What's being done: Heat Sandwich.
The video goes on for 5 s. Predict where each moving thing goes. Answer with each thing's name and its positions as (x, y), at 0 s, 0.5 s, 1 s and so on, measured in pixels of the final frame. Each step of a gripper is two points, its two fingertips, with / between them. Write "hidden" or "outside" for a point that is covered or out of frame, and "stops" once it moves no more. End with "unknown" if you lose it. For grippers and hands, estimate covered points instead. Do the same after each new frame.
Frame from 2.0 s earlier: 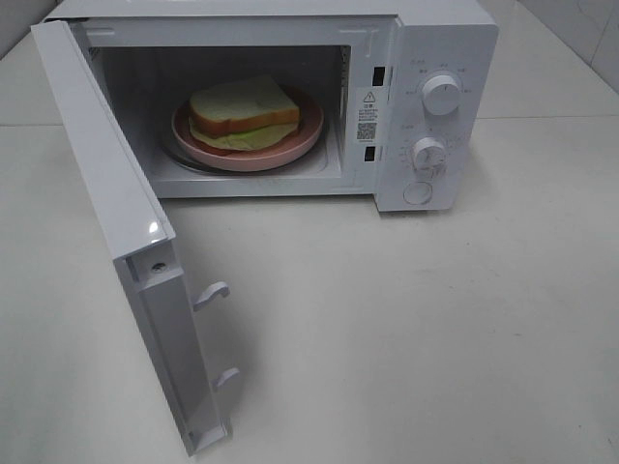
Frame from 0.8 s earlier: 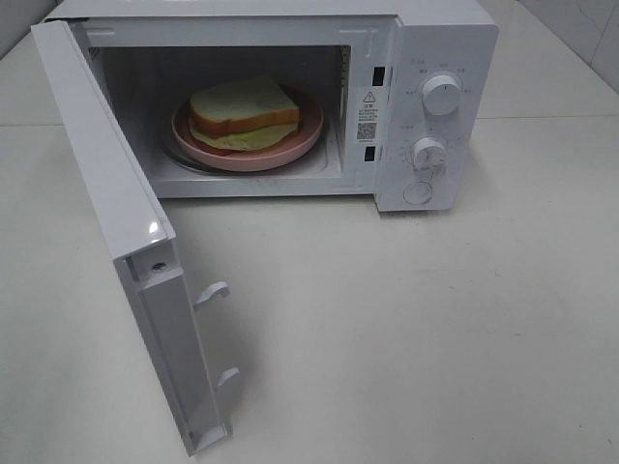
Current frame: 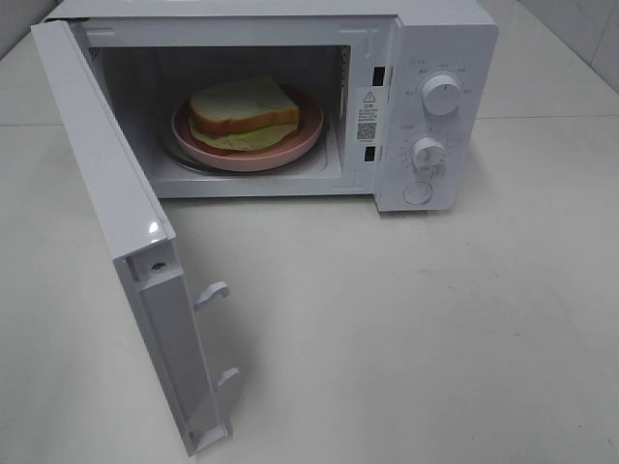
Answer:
white microwave door: (126, 227) (126, 227) (126, 227) (126, 227) (126, 227) (126, 227) (126, 227) (126, 227) (127, 227) (200, 182) (226, 143)
left gripper: outside outside outside outside outside outside outside outside (71, 141)/(74, 152) (133, 143)/(137, 154) (194, 120)/(199, 130)

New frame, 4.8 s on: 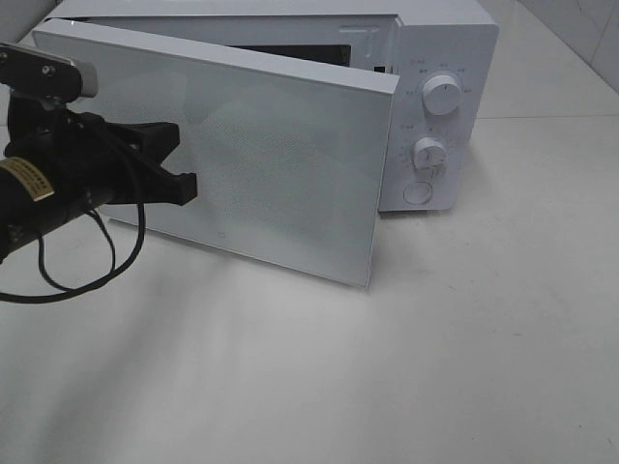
white microwave door: (224, 153) (228, 128) (228, 125) (228, 121) stops
left gripper: (174, 129)/(179, 139) (223, 107)/(228, 117) (269, 89)/(274, 99) (314, 87)/(319, 97) (337, 86)/(342, 96) (346, 85)/(351, 95) (339, 88)/(343, 98) (301, 101)/(306, 111) (276, 137)/(281, 147) (267, 199)/(269, 211) (152, 205)/(152, 217)

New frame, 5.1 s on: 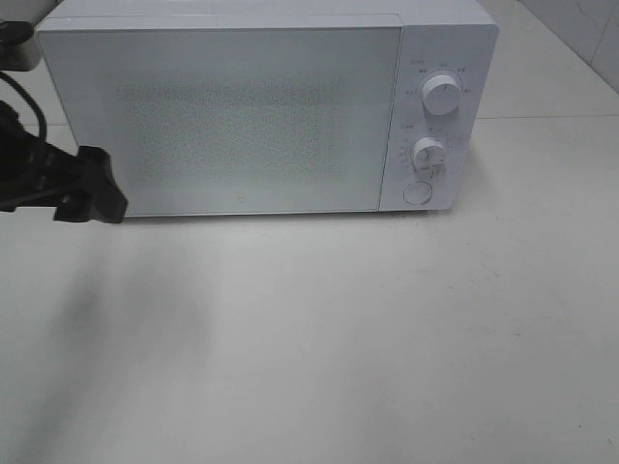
left gripper: (123, 202)/(123, 215) (0, 188)/(1, 195) outside outside outside outside outside outside outside outside outside

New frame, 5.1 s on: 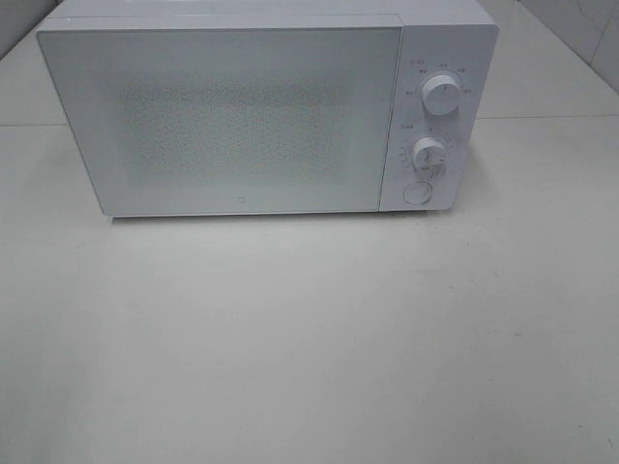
right gripper: outside outside outside outside outside (561, 145)/(568, 136) (493, 175)/(501, 168) (475, 188)/(482, 182) (450, 197)/(458, 192) (430, 176)/(439, 173) (404, 165)/(446, 164)

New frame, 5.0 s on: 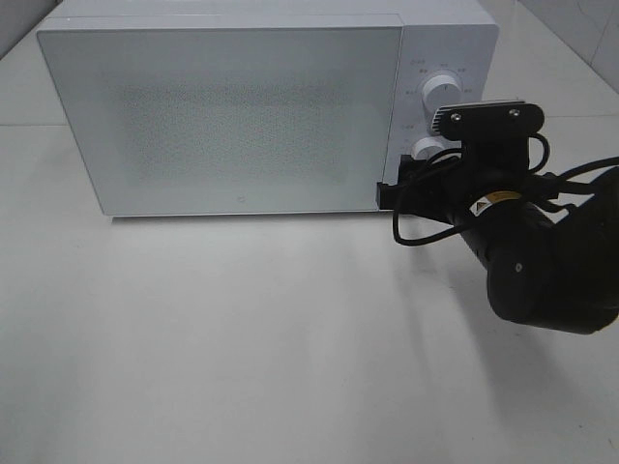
right gripper: (404, 165)/(446, 164) (401, 158)/(452, 157) (406, 154)/(449, 154) (411, 154)/(445, 154) (412, 151)/(445, 157) (416, 144)/(442, 164) (422, 140)/(435, 168) (428, 139)/(429, 170) (431, 138)/(426, 172) (433, 136)/(425, 177) (434, 133)/(425, 187)

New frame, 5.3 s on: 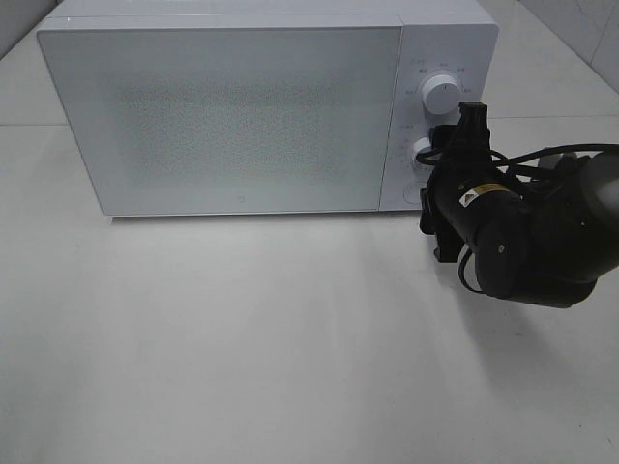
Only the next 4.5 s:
right gripper: (435, 130)/(426, 193) (439, 130)/(435, 194) (421, 151)/(444, 214) (398, 179)/(431, 216) (394, 220)/(400, 195) (482, 256)/(481, 244) (542, 270)/(538, 257) outside outside outside

